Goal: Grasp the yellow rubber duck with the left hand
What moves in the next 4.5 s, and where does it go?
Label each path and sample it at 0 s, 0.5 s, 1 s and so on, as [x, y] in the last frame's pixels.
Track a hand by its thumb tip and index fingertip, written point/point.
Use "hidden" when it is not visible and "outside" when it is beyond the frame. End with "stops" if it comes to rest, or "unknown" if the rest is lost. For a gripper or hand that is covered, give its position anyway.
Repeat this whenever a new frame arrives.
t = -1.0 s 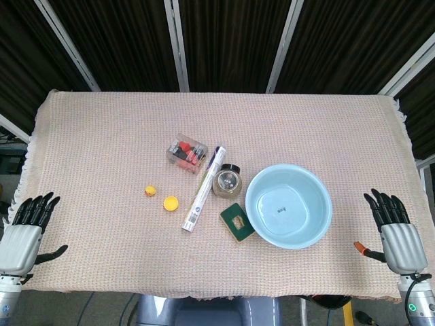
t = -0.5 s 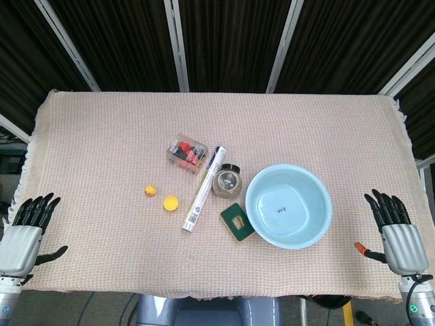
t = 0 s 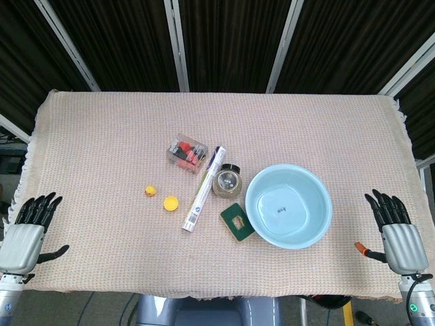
yellow rubber duck: [150, 191] [150, 191] [150, 191] [150, 191] [151, 191] [155, 190] [162, 194] [169, 201] stops
left robot hand: [68, 246]/[62, 197] [86, 221]/[84, 173] [124, 206]/[124, 174] [145, 203]/[144, 181] [151, 200]/[151, 183] [156, 197]/[155, 184] [164, 201]/[164, 188] [169, 207]/[171, 192] [170, 208]/[173, 186] [149, 209]/[152, 178]

